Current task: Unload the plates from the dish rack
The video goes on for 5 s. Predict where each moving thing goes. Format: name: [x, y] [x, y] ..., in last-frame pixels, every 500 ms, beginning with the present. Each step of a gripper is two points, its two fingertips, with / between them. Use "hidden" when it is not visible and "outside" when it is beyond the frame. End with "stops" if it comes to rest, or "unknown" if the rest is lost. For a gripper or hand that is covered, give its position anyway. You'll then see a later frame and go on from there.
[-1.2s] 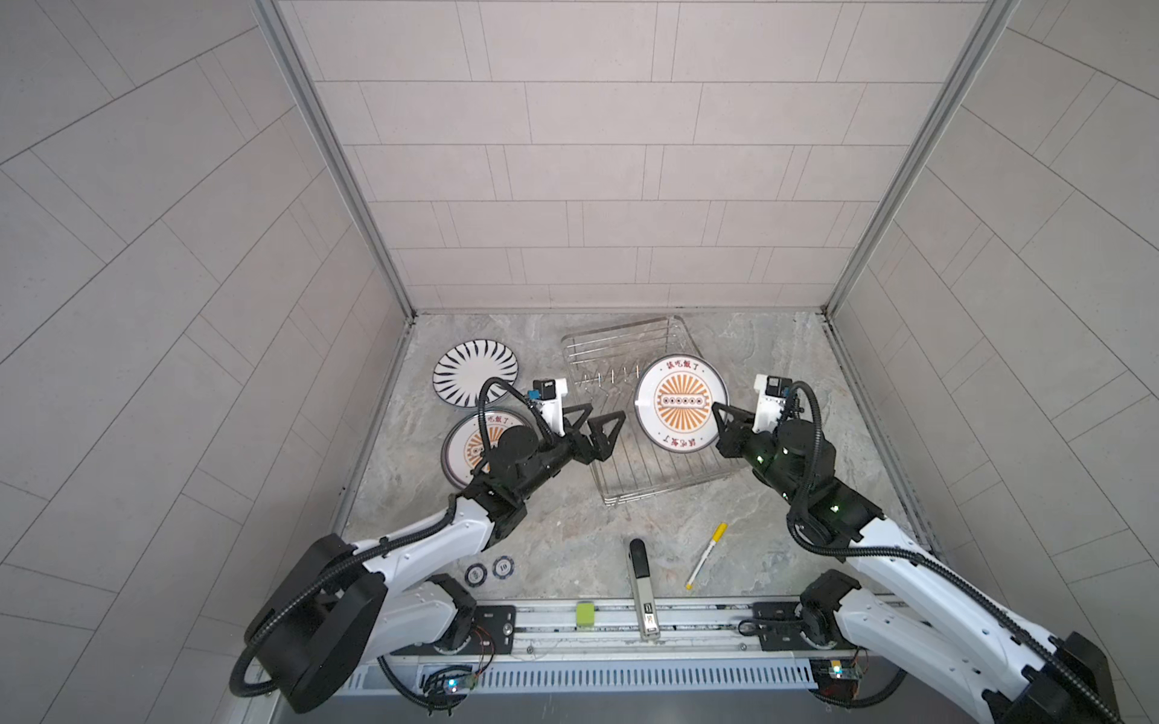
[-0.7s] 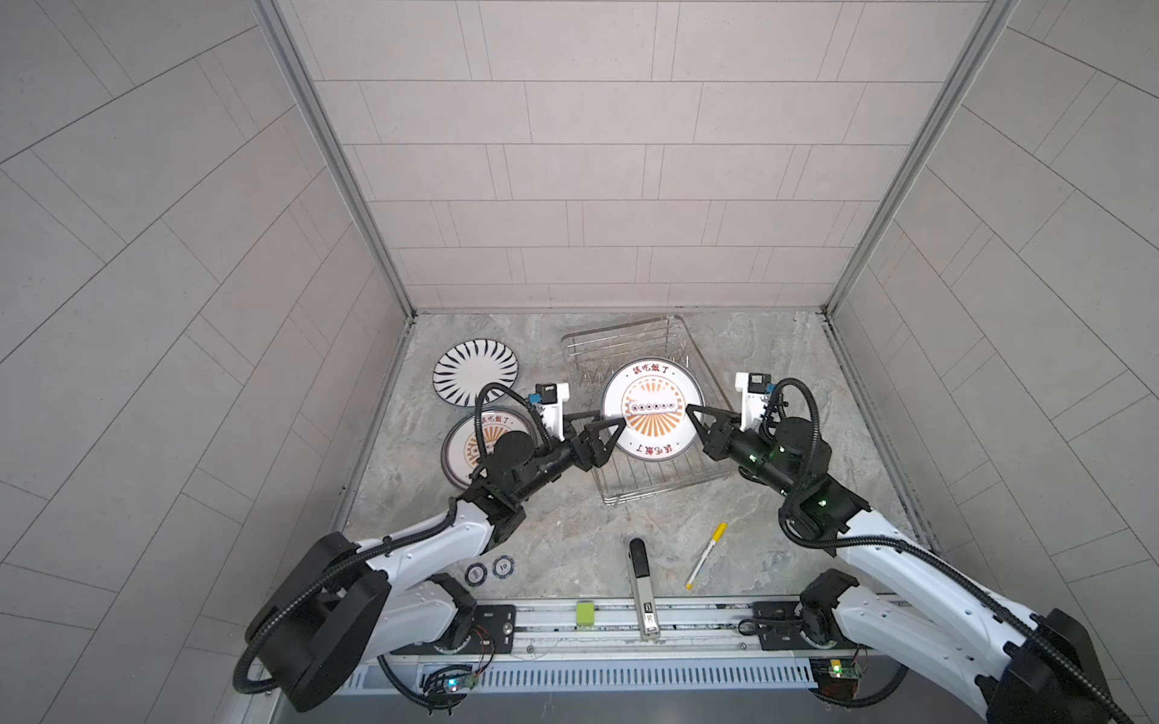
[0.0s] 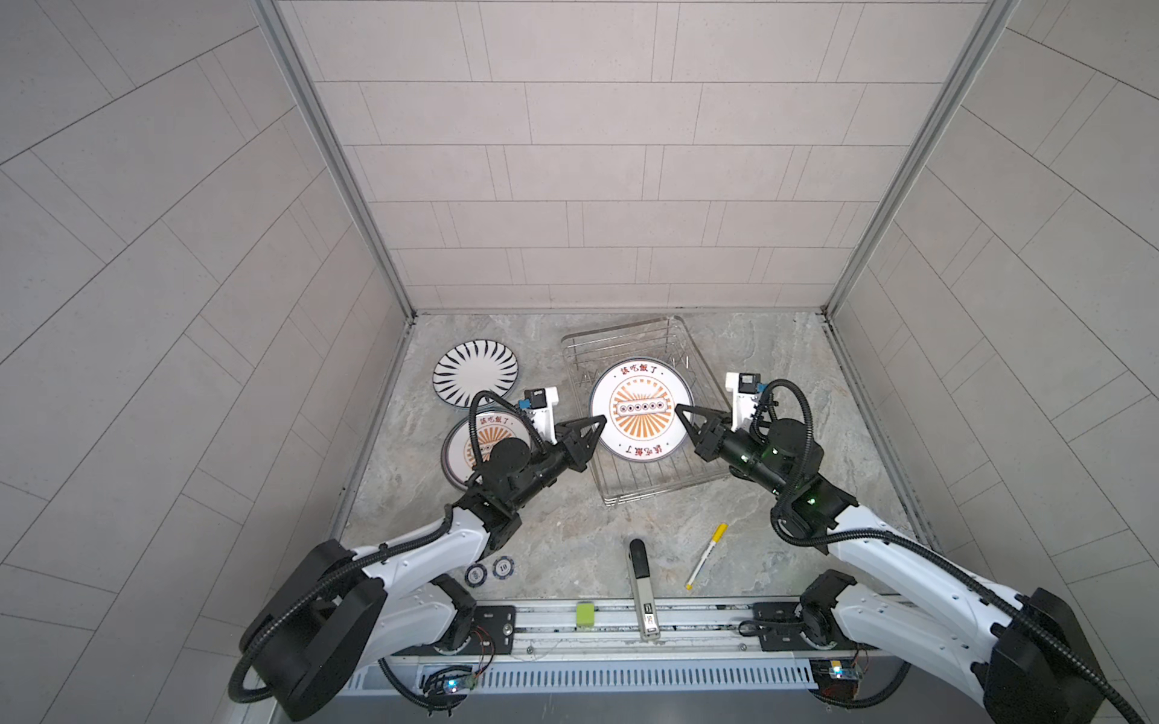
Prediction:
white plate with orange sunburst: [641, 409] [630, 408] [607, 406] [584, 403] [556, 408] [521, 423] [495, 437] [489, 445] stops
robot's left gripper: [604, 417]/[607, 418] [602, 415]/[604, 416] [588, 413]/[589, 413] [565, 412]/[566, 412] [524, 418]/[524, 417] [489, 435]/[490, 434] [471, 466]/[472, 464] [469, 475]/[469, 474] [466, 476]/[468, 469] [463, 484]/[468, 465] [455, 485]/[463, 458]
robot's right gripper: [675, 409]/[676, 408] [670, 410]/[671, 410] [652, 425]/[672, 419] [630, 431]/[667, 418] [591, 452]/[631, 425] [548, 452]/[587, 424] [526, 455]/[564, 426] [525, 459]/[563, 430] [531, 460]/[568, 431] stops

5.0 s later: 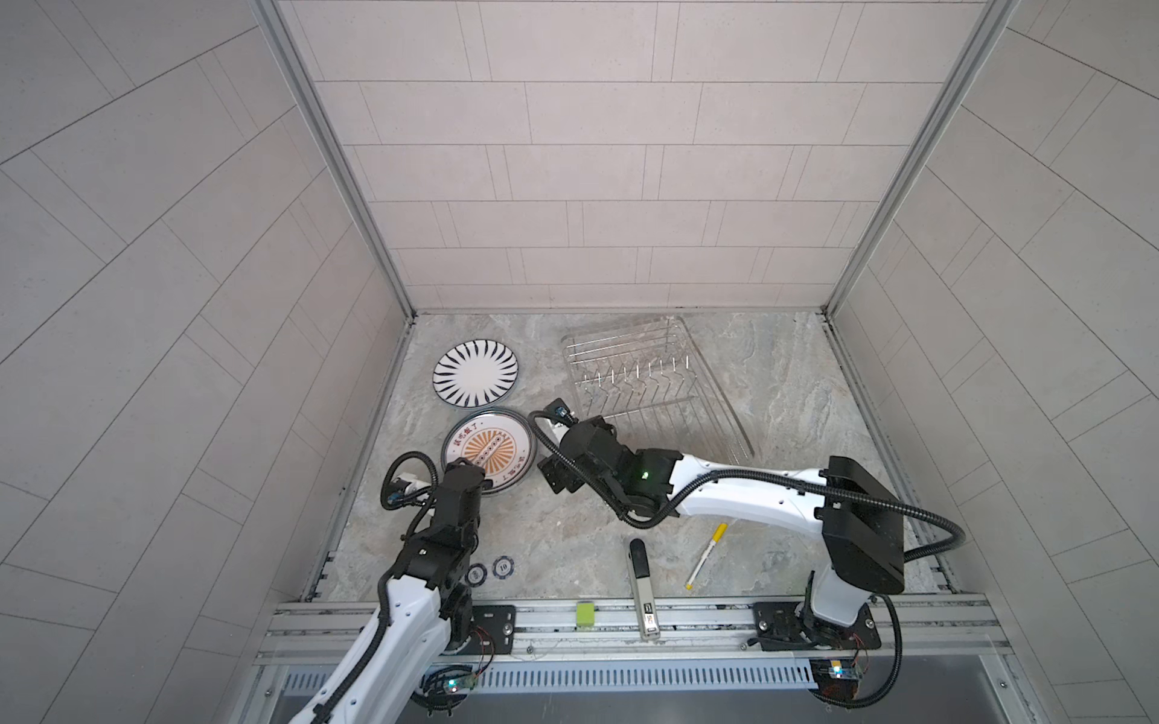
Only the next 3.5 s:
robot's left gripper: [455, 485]/[463, 458] [448, 486]/[459, 451] [438, 458]/[463, 423] [414, 430]/[457, 403] [418, 433]/[460, 411] [425, 426]/[467, 407] [439, 413]/[483, 401] [437, 413]/[481, 402]
robot's right gripper: [539, 458]/[577, 430] [570, 447]/[612, 420] [719, 375]/[770, 380] [797, 421]/[846, 438] [789, 413]/[836, 429] [778, 408]/[824, 421] [759, 402]/[805, 408] [759, 402]/[804, 408]

